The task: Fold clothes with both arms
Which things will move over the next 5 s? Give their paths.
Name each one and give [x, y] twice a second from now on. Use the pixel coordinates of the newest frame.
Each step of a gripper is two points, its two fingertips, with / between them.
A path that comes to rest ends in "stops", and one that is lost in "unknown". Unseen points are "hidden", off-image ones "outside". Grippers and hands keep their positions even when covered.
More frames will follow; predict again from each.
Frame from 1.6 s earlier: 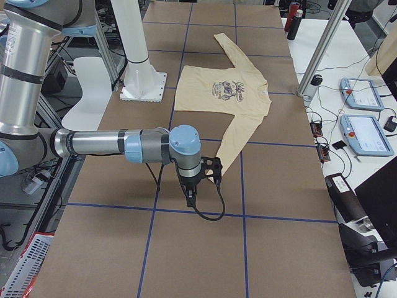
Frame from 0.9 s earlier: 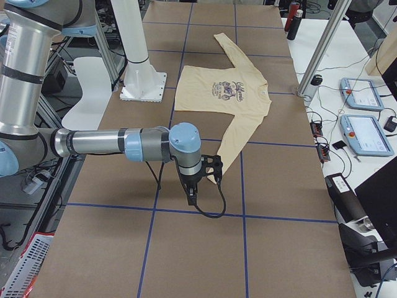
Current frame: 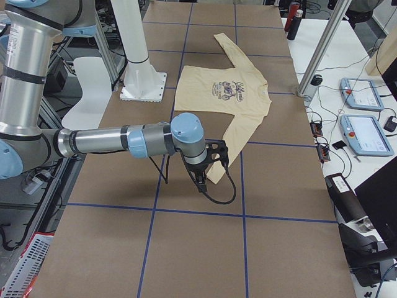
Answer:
robot's right gripper: [201, 166]/[204, 187] [207, 157]/[208, 177] [221, 160]/[221, 178] [220, 161]/[218, 178] [208, 165]/[207, 182] [214, 164]/[213, 178] [214, 168]/[213, 182] [214, 170]/[213, 182] [214, 173]/[214, 178] [216, 165]/[216, 165] [228, 131]/[228, 132]

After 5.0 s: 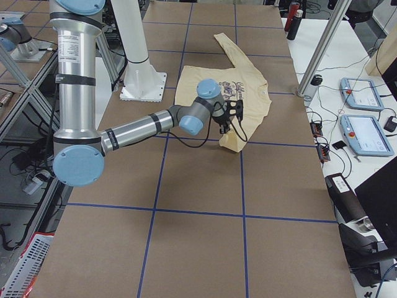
robot's left gripper: outside outside outside outside outside outside outside outside [230, 5]/[226, 10] [225, 13]/[221, 19] [224, 20]/[222, 26]
robot's right gripper: [228, 130]/[228, 131] [238, 93]/[238, 94] [246, 67]/[246, 68] [252, 53]/[252, 53] [241, 53]/[241, 53] [239, 52]/[239, 54] [241, 44]/[241, 52] [247, 52]/[247, 61] [249, 78]/[252, 88] [243, 106]/[249, 118] [237, 121]/[243, 135]

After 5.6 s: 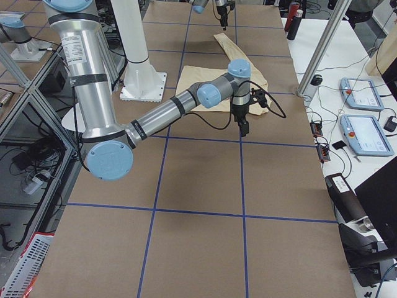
robot's left gripper: [227, 27]/[225, 31] [225, 31]/[223, 34] [224, 32]/[222, 36] [224, 33]/[222, 36] [224, 33]/[222, 36] [224, 34]/[222, 36] [223, 35]/[223, 35] [223, 34]/[223, 34] [231, 30]/[231, 30] [236, 34]/[236, 34] [246, 48]/[246, 48]

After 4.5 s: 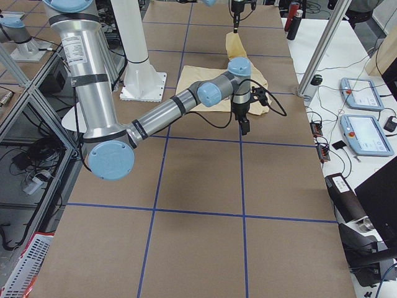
robot's left gripper: [235, 34]/[235, 34] [246, 47]/[246, 47] [241, 76]/[241, 76] [238, 93]/[238, 93] [237, 90]/[241, 96] [228, 75]/[229, 82] [215, 56]/[214, 61] [206, 52]/[203, 58] [195, 56]/[193, 62] [190, 61]/[189, 67] [188, 65]/[188, 70]
robot's right gripper: [238, 120]/[244, 134] [238, 120]/[244, 134] [238, 120]/[244, 134] [238, 119]/[244, 133] [238, 119]/[244, 133] [235, 107]/[238, 121] [217, 95]/[217, 108] [195, 92]/[193, 104] [184, 93]/[182, 104] stops

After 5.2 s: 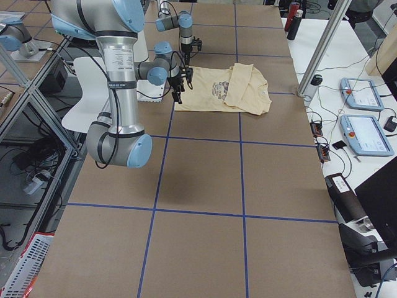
robot's left gripper: [188, 66]/[188, 70] [188, 67]/[187, 70] [187, 67]/[187, 69] [187, 67]/[187, 69] [185, 67]/[185, 67] [185, 66]/[184, 66] [184, 66]/[184, 66] [184, 66]/[184, 66] [184, 66]/[184, 66] [184, 66]/[184, 66] [181, 62]/[181, 63]
robot's right gripper: [183, 92]/[181, 104] [183, 92]/[181, 104] [183, 93]/[181, 104] [183, 93]/[181, 104] [182, 96]/[179, 107] [179, 99]/[177, 110] [177, 105]/[175, 112] [177, 107]/[175, 114] [177, 109]/[176, 111] [177, 109]/[177, 109] [178, 99]/[178, 99]

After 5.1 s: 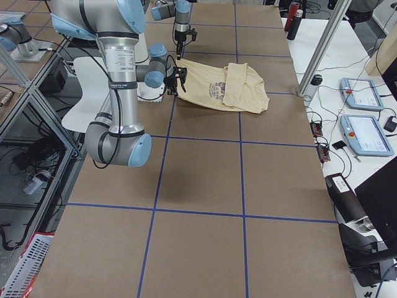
pale yellow long-sleeved shirt: [222, 87] [207, 84] [210, 86] [213, 88] [217, 90] stops
robot's left gripper: [179, 60]/[179, 60] [170, 45]/[170, 45] [178, 51]/[178, 51] [202, 54]/[202, 54] [214, 49]/[214, 50] [224, 57]/[224, 57] [229, 61]/[229, 61] [233, 61]/[233, 62] [232, 55]/[232, 60] [216, 49]/[215, 54] [200, 59]/[200, 64]
robot's right gripper: [176, 95]/[176, 95] [160, 78]/[160, 78] [178, 84]/[178, 84] [203, 88]/[203, 88] [217, 86]/[217, 86] [228, 93]/[228, 93] [235, 102]/[235, 102] [239, 104]/[239, 105] [243, 99]/[240, 107] [244, 100]/[242, 112] [244, 101]/[243, 113]

